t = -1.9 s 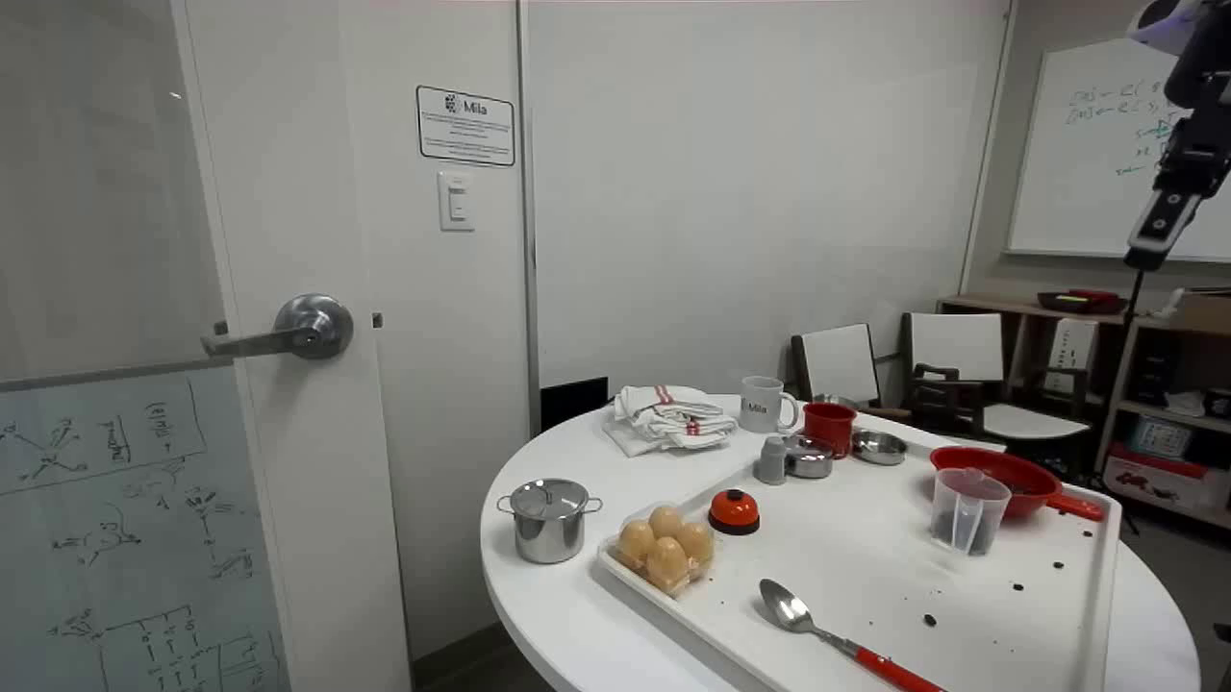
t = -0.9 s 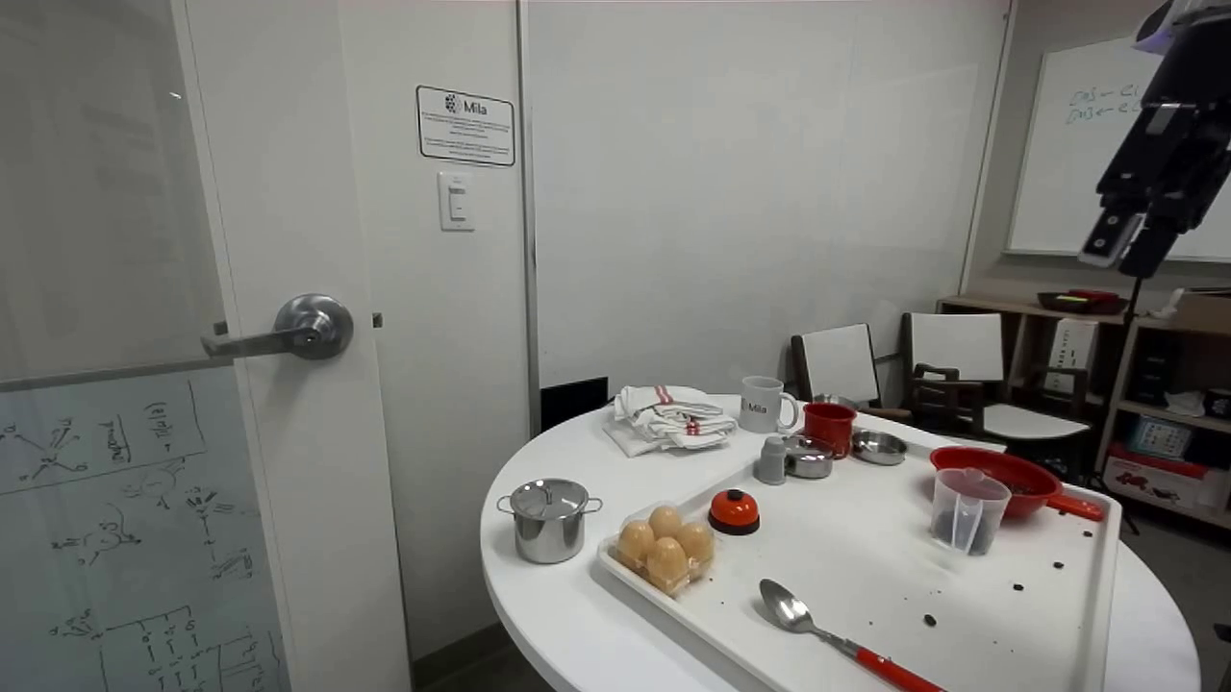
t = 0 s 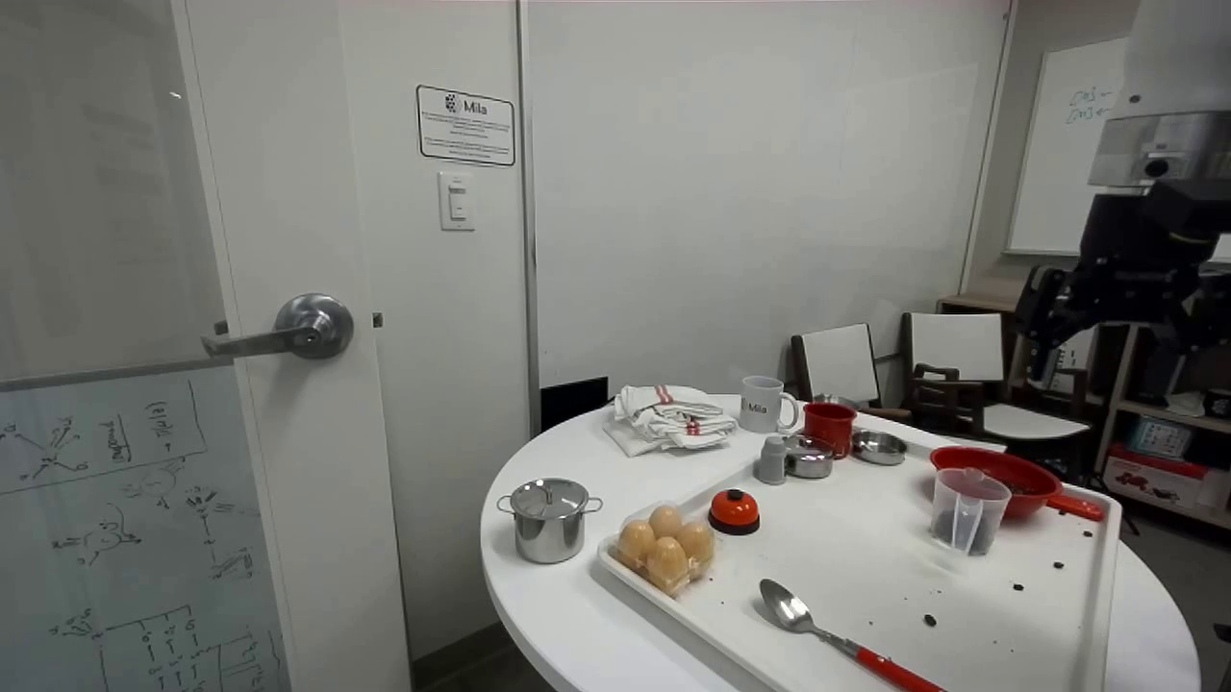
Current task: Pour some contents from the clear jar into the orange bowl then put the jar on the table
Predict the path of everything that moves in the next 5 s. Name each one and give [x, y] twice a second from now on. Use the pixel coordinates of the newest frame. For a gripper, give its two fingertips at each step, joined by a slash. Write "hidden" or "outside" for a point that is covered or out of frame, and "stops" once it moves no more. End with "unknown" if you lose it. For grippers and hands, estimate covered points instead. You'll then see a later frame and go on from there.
gripper: [1145, 388]/[1038, 383] [1150, 393]/[1041, 390] [1128, 416]/[1009, 404] [1106, 425]/[997, 411] [1098, 450]/[991, 436] [1086, 454]/[980, 442] [1061, 462]/[963, 449] [1044, 486]/[950, 471] [1016, 509]/[928, 495] [992, 529]/[922, 518] [961, 535]/[938, 531]

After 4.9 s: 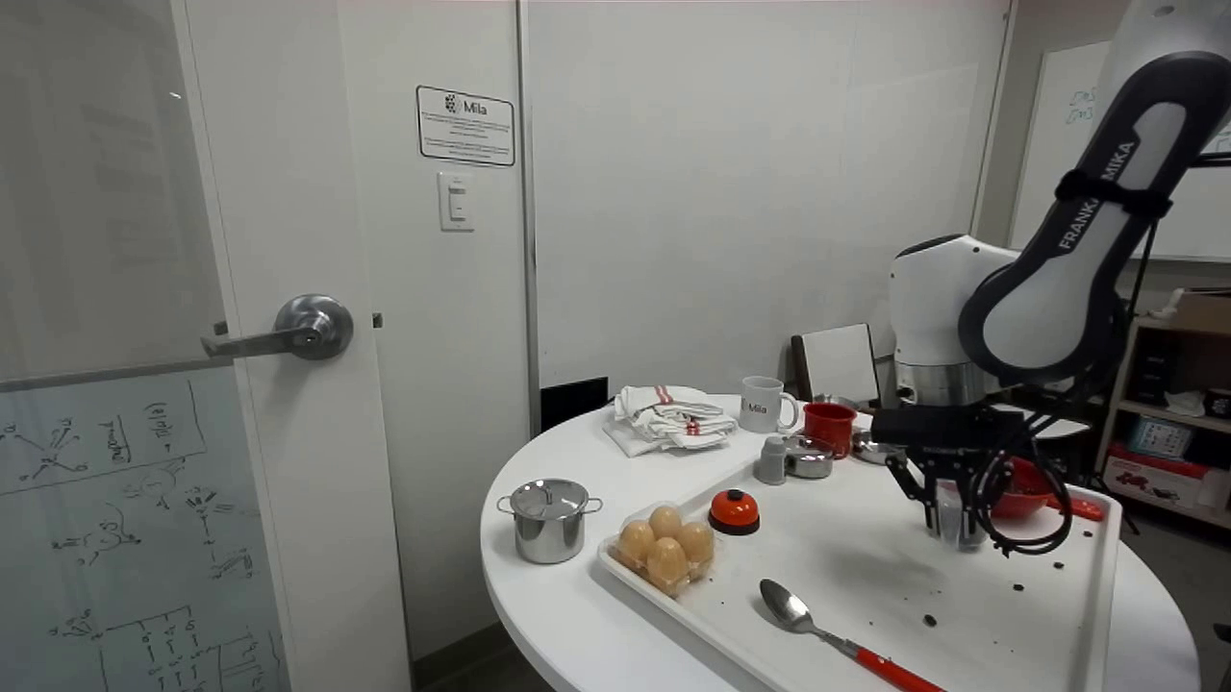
clear plastic jar: [964, 511] [965, 497] [993, 457] [991, 447] [990, 436] [996, 420] [1011, 400] [1013, 394] [1020, 389] [1035, 376] [1034, 360]
gripper: [964, 534]/[936, 530] [963, 523]/[941, 520] [992, 467]/[969, 462] [993, 421]/[972, 414] [994, 427]/[973, 421] [999, 408]/[978, 402] [1019, 373]/[997, 368] [1028, 355]/[1005, 351] [1035, 356]/[1012, 353] [1054, 333]/[1030, 331] [1057, 313]/[1033, 311]

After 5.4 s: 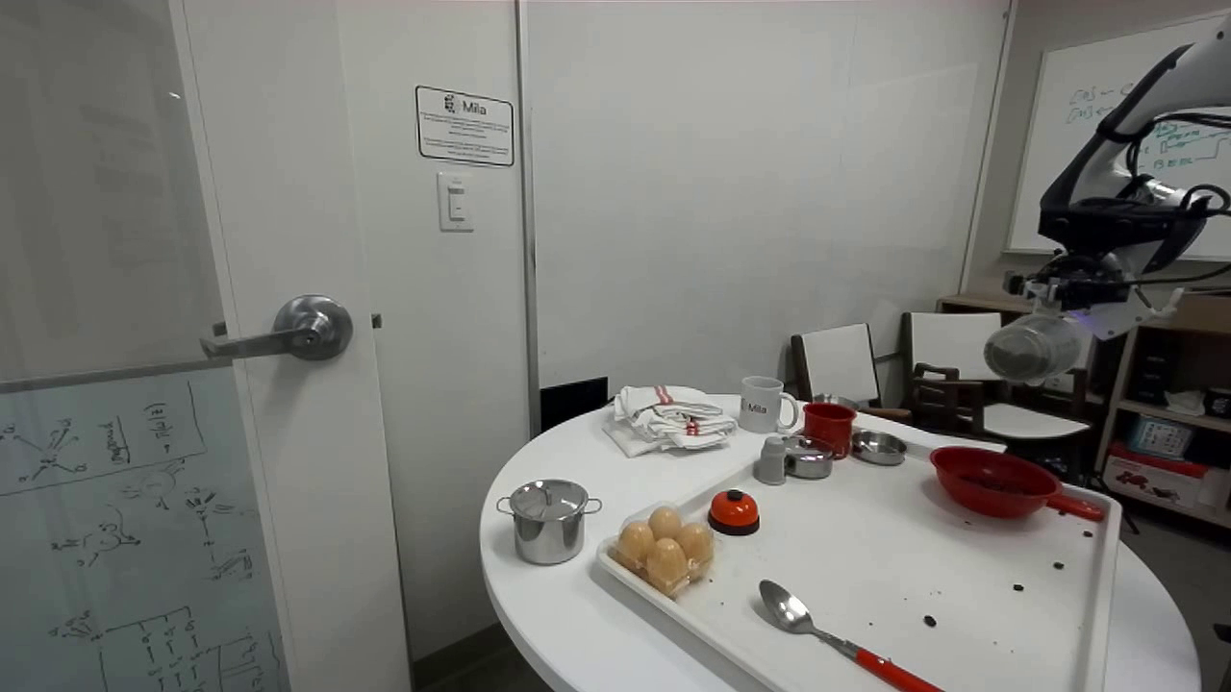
clear plastic jar: [1033, 348] [1033, 339] [1033, 334] [1033, 334] [1017, 356] [994, 395] [957, 418] [935, 432] [921, 445] [920, 457] [920, 469]
gripper: [1057, 300]/[1033, 298] [1059, 288]/[1036, 286] [1061, 282]/[1038, 280] [1062, 280]/[1039, 278] [1044, 305]/[1022, 302] [1007, 360]/[986, 357] [971, 397]/[950, 393] [926, 428]/[907, 424] [913, 447]/[894, 441] [932, 465]/[912, 462] [923, 479]/[903, 476]

